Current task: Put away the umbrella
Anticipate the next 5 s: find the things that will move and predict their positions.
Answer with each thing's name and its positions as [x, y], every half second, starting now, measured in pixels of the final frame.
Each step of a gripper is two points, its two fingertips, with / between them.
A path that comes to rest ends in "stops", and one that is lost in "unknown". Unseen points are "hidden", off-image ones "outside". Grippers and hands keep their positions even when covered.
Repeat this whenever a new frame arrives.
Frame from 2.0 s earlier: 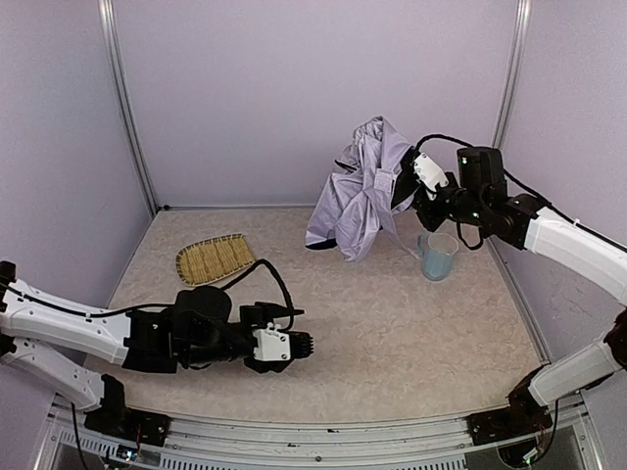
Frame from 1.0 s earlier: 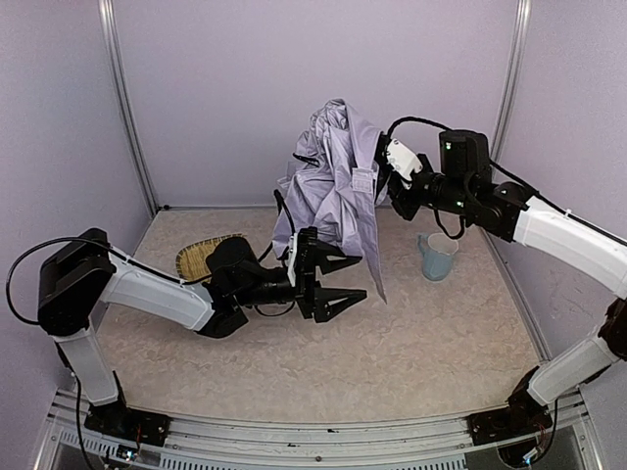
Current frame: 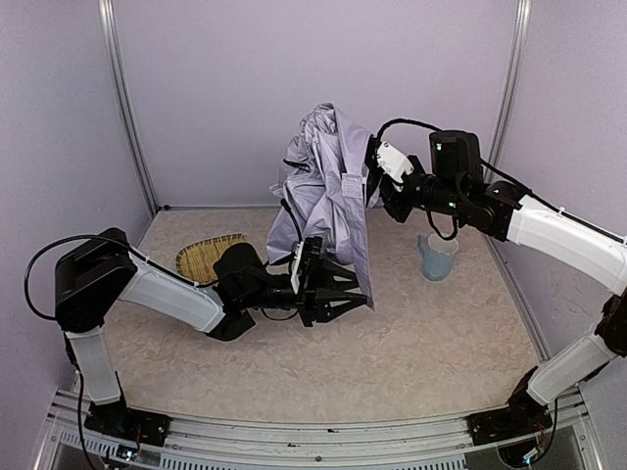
lavender folding umbrella: [327, 188] [338, 185] [363, 178] [359, 200] [322, 307] [316, 334] [317, 343] [318, 349] [321, 350] [328, 351] [343, 351]
robot's left gripper: [366, 281]/[365, 299] [364, 297]/[364, 297] [318, 296]/[318, 296] [293, 285]/[293, 285] [288, 263]/[288, 264] [300, 275]/[300, 275] [297, 256]/[302, 268] [260, 212]/[277, 230] [298, 332]/[299, 372] [311, 345]/[311, 377] [329, 356]/[330, 371]
robot's right gripper: [365, 182]/[367, 180] [370, 183]/[371, 182] [412, 178]/[413, 177] [399, 202]/[400, 200] [349, 324]/[349, 322] [350, 385]/[349, 383] [350, 383]/[350, 382] [351, 381]/[351, 380] [350, 383]/[350, 382] [351, 382]/[352, 375] [363, 345]/[369, 319]

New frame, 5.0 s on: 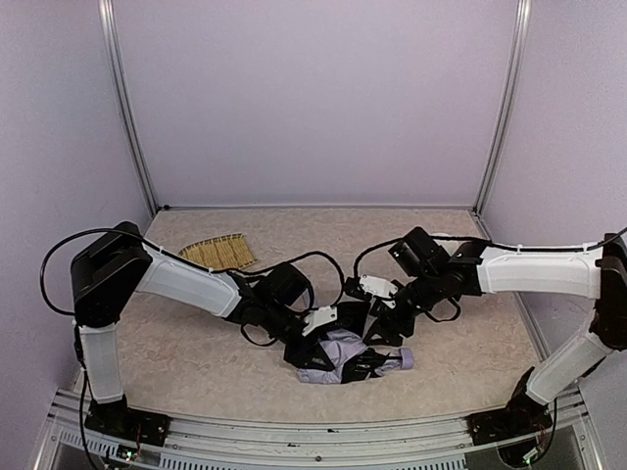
robot's left gripper: [330, 356]/[330, 371] [329, 357]/[329, 367] [330, 358]/[329, 366] [328, 358]/[326, 368] [306, 321]/[308, 351] [295, 318]/[299, 365] [313, 330]/[315, 366] [323, 350]/[324, 363] [327, 352]/[327, 360] stops
robot's right gripper: [365, 342]/[371, 315] [352, 374]/[349, 325] [347, 378]/[341, 341] [341, 365]/[340, 348] [334, 364]/[333, 355] [334, 366]/[333, 361] [334, 367]/[334, 364] [338, 362]/[337, 357] [353, 353]/[358, 339] [351, 367]/[351, 333] [349, 359]/[347, 339]

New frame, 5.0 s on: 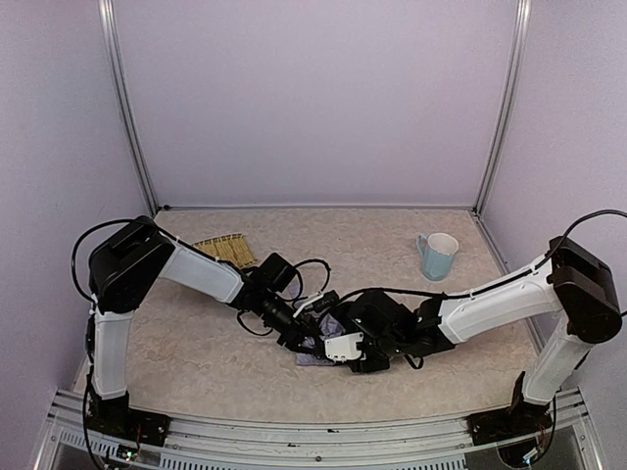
lavender folding umbrella: [345, 342] [338, 343] [332, 347] [332, 363] [335, 365] [345, 351] [350, 349] [351, 350] [356, 352] [352, 355] [350, 356]
robot's left gripper: [325, 352]/[324, 357] [302, 328]/[309, 354] [251, 273]/[272, 321] [296, 331]/[303, 376] [318, 351]/[318, 378] [327, 351]/[327, 364] stops
robot's right gripper: [349, 360]/[347, 338] [343, 356]/[343, 346] [338, 364]/[337, 356] [340, 378]/[339, 375] [340, 376]/[340, 370] [358, 363]/[363, 341] [350, 366]/[352, 333] [339, 348]/[340, 346] [359, 347]/[360, 339] [374, 353]/[379, 322] [352, 372]/[350, 337]

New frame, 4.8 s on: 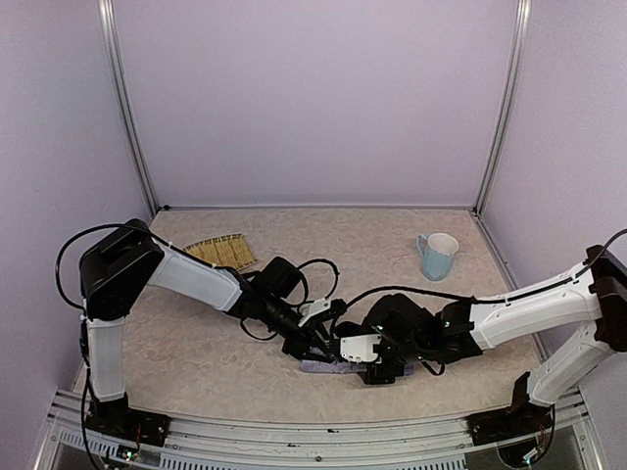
lavender folding umbrella: [353, 356] [348, 355] [344, 352] [343, 334] [345, 294] [340, 273] [335, 252] [344, 248] [360, 252] [357, 279] [340, 333]
robot's left gripper: [331, 352]/[330, 362] [327, 353]/[325, 362] [299, 297]/[308, 330] [255, 257]/[269, 282] [282, 305]/[291, 334] [303, 299]/[314, 333] [328, 284]/[338, 317] [319, 315]/[319, 316] [305, 302]/[305, 303] [322, 290]/[323, 291] [327, 292]/[327, 292]
robot's right gripper: [360, 371]/[361, 332] [345, 367]/[344, 348] [341, 364]/[340, 349] [348, 350]/[349, 336] [348, 292]/[351, 277] [340, 253]/[344, 236] [338, 252]/[342, 235] [358, 233]/[364, 219] [379, 235]/[382, 221] [366, 278]/[363, 263] [339, 360]/[336, 347]

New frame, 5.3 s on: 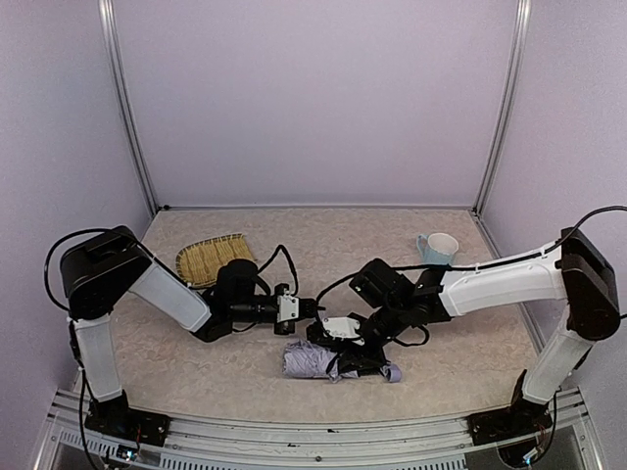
lavender folding umbrella: [336, 362] [334, 362] [332, 362] [332, 358] [334, 357] [342, 352] [357, 349] [360, 350] [354, 353] [347, 357] [342, 362]
robot's left gripper: [323, 309]/[323, 309] [317, 306]/[318, 311] [267, 234]/[290, 256] [303, 313]/[310, 351] [304, 339]/[306, 379] [315, 344]/[315, 364] [328, 353]/[328, 362] [334, 354]/[334, 362] [339, 356]/[338, 363] [321, 353]/[321, 374] [308, 353]/[308, 385]
robot's right gripper: [336, 374]/[334, 361] [331, 375]/[330, 364] [332, 372]/[331, 363] [333, 365]/[332, 359] [332, 361]/[331, 358] [340, 355]/[339, 351] [368, 331]/[376, 317] [366, 364]/[368, 320] [366, 374]/[364, 338] [355, 364]/[354, 354] [337, 378]/[335, 369]

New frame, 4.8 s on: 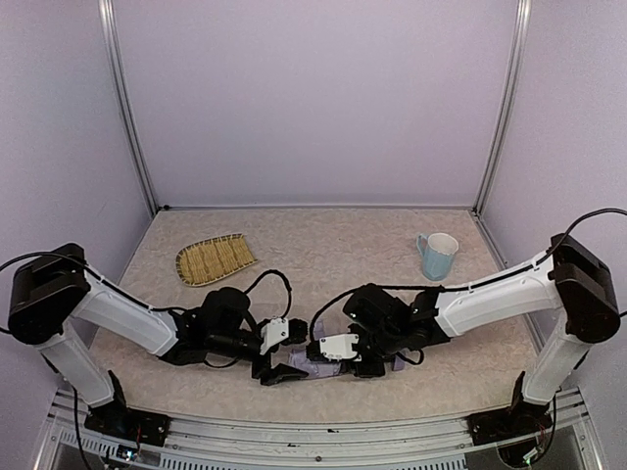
lavender folding umbrella: [343, 359] [342, 364] [341, 368] [341, 371] [344, 376] [345, 378] [345, 380] [346, 382] [347, 385] [348, 380] [349, 374]
robot's left gripper: [305, 342]/[307, 375] [301, 346]/[304, 382] [308, 360]/[308, 393] [312, 370]/[312, 383] [312, 375]/[311, 389] [312, 375]/[311, 389] [312, 375]/[311, 389] [312, 376]/[310, 390] [314, 380]/[312, 394] [315, 382]/[313, 396] [314, 376]/[312, 390]
robot's right gripper: [342, 373]/[341, 362] [332, 386]/[331, 378] [336, 382]/[336, 375] [347, 386]/[348, 368] [346, 348]/[352, 311] [328, 352]/[339, 335] [322, 365]/[322, 365] [325, 313]/[325, 313] [312, 348]/[324, 333] [319, 373]/[326, 364] [328, 353]/[328, 353]

